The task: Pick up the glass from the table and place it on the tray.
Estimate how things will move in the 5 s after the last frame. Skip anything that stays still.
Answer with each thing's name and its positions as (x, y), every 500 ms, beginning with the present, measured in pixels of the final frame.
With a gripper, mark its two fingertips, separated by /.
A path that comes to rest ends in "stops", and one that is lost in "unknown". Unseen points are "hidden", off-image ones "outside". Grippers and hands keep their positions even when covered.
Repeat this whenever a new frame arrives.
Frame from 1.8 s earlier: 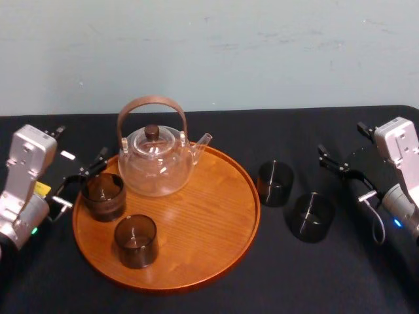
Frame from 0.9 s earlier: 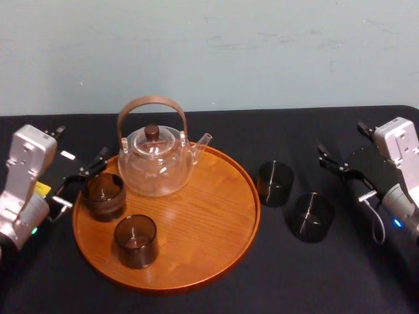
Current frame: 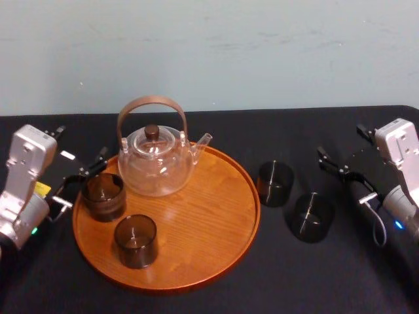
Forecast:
robot's right gripper: (322, 146)/(359, 127) (331, 159)/(367, 139) (346, 178)/(383, 156) (350, 200)/(385, 175) (341, 223)/(372, 195) (331, 232)/(362, 205) (319, 231)/(348, 205) (312, 227)/(340, 203) (303, 220)/(331, 197) (297, 217)/(324, 195) (294, 220)/(321, 198)

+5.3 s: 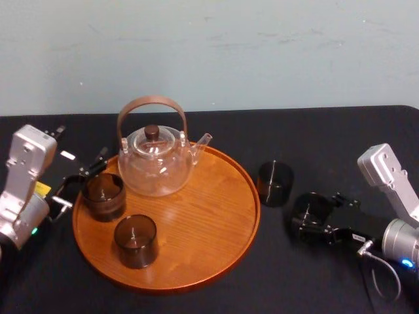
smoky glass cup: (310, 217) (311, 217) (309, 213) (284, 200) (254, 203) (225, 213) (213, 221) (209, 224) (209, 228) stops
robot's right gripper: (295, 219)/(320, 198) (296, 218)/(320, 198) (294, 215)/(318, 193) (269, 202)/(291, 177) (231, 205)/(252, 177) (209, 220)/(228, 190) (198, 229)/(216, 198) (194, 232)/(211, 201) (194, 235)/(210, 206) (195, 238)/(212, 208) (196, 238)/(212, 209)

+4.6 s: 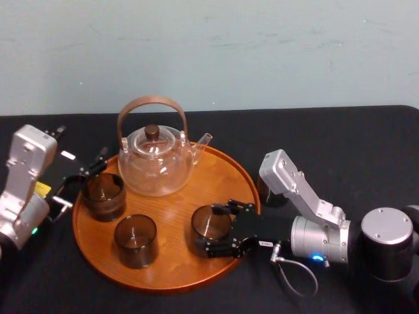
robot's right gripper: (196, 238)/(212, 209) (195, 239)/(212, 208) (195, 239)/(213, 207) (200, 239)/(218, 206) (227, 240)/(244, 206) (269, 225)/(289, 194) (297, 203)/(324, 181) (295, 194)/(324, 177) (283, 194)/(310, 176) (271, 190)/(297, 171) (265, 186)/(291, 168)

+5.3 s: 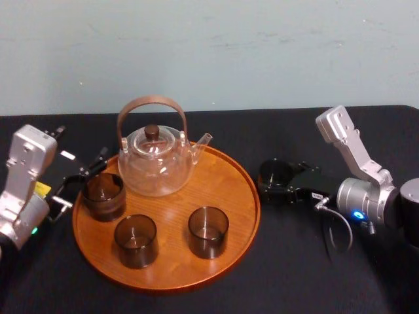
smoky glass cup: (276, 182) (276, 182) (276, 182) (276, 177) (278, 162) (260, 151) (235, 160) (223, 171) (224, 179) (224, 183) (224, 185)
robot's right gripper: (262, 184)/(288, 166) (257, 183)/(283, 165) (259, 182)/(282, 166) (259, 182)/(282, 166) (261, 162)/(284, 144) (243, 152)/(265, 131) (216, 164)/(236, 141) (208, 175)/(227, 153) (208, 182)/(227, 160) (208, 187)/(226, 165) (208, 188)/(227, 167)

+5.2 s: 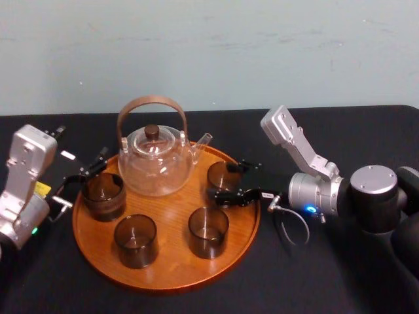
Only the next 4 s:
robot's right gripper: (208, 188)/(227, 167) (207, 189)/(228, 166) (213, 190)/(233, 166) (241, 195)/(261, 168) (281, 175)/(306, 151) (299, 148)/(333, 130) (298, 149)/(332, 133) stops

